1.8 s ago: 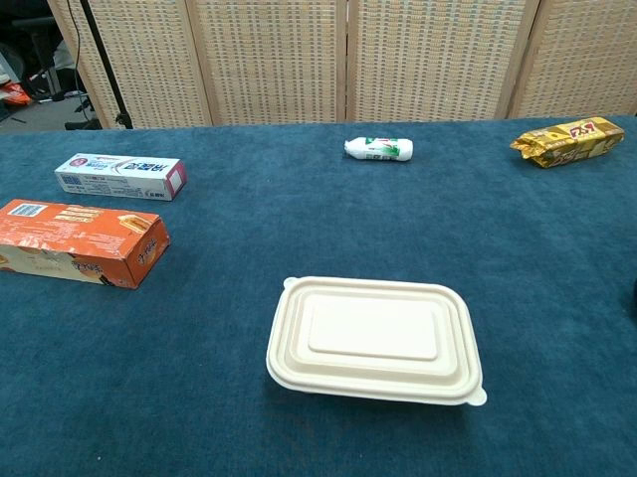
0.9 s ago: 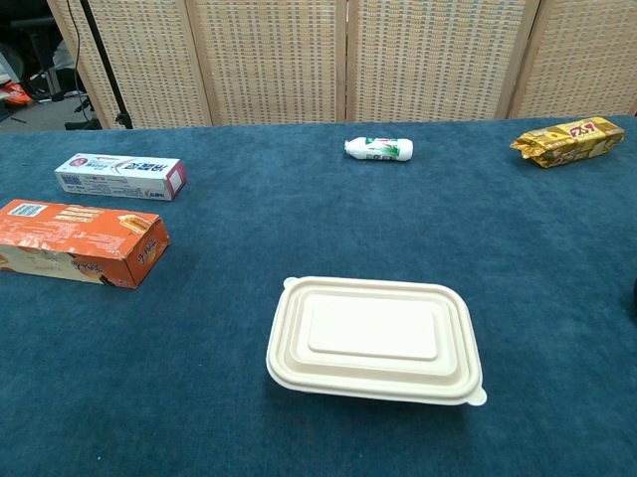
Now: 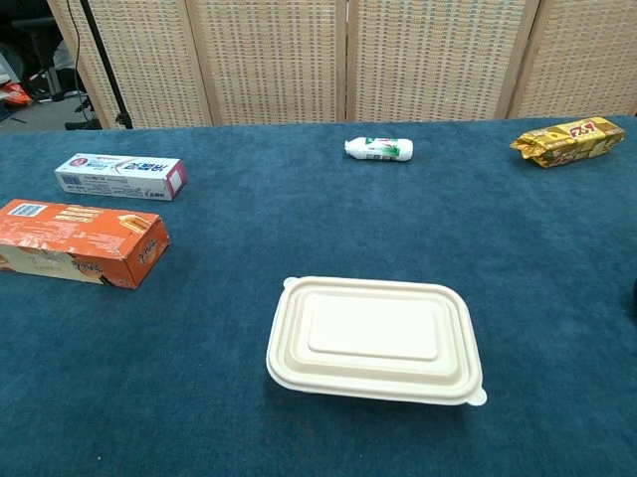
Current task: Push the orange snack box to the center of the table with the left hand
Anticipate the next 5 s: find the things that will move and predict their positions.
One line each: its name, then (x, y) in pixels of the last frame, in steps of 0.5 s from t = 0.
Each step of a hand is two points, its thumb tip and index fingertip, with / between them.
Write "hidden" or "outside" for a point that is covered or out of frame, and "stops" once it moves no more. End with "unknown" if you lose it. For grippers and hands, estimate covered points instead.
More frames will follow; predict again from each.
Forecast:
orange snack box: (76, 243) (76, 243) (76, 243) (76, 243) (76, 243) (83, 245) (117, 253) (154, 263) (176, 270) (192, 276) (196, 277)
left robot hand: outside outside outside outside outside (0, 234)/(9, 213) (18, 236)/(45, 215) (55, 239)/(86, 216) (89, 238)/(113, 216) (117, 236)/(136, 215) (105, 228)/(128, 203)

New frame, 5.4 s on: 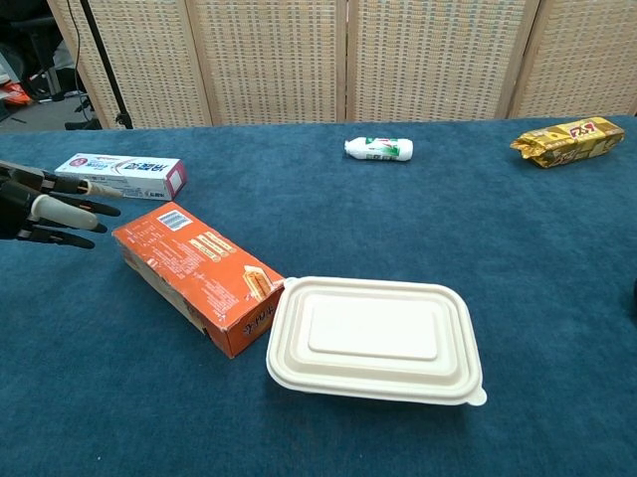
orange snack box: (199, 277) (199, 277) (199, 277) (199, 277) (199, 277) (199, 277) (203, 271) (207, 258) (209, 243) (205, 232) (203, 227)
left robot hand: (96, 223)/(121, 194) (73, 257)/(125, 209) (89, 273)/(147, 191) (120, 283)/(187, 184) (154, 298)/(232, 190) (185, 319)/(265, 216) (200, 308)/(269, 210) (213, 287)/(269, 193) (228, 267)/(272, 177) (232, 252)/(266, 164) (222, 235)/(249, 148)

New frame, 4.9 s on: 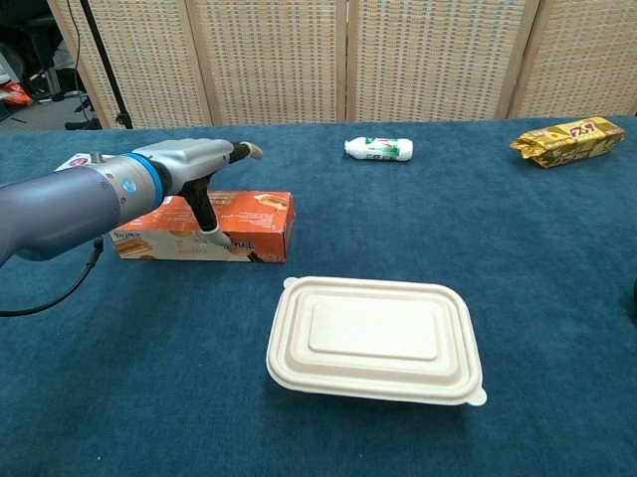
orange snack box: (203, 227) (203, 227) (203, 227) (203, 227) (203, 227) (203, 227) (210, 226) (242, 226) (277, 226) (316, 228) (351, 230)
left robot hand: (230, 243)/(261, 156) (190, 202)/(204, 117) (84, 169)/(99, 129) (30, 191)/(44, 160) (51, 212)/(57, 186) (95, 221)/(102, 193) (127, 228)/(135, 198) (164, 229)/(169, 200) (203, 219)/(204, 192) (240, 226)/(237, 199) (278, 231)/(269, 205)

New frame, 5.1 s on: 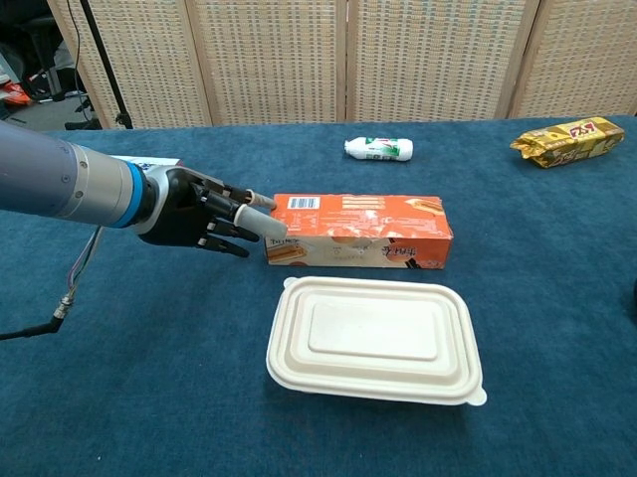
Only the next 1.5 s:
orange snack box: (357, 231) (388, 233) stops
left robot hand: (286, 232)/(276, 206) (317, 225)/(303, 202) (287, 203)/(279, 178) (114, 185)/(130, 84)

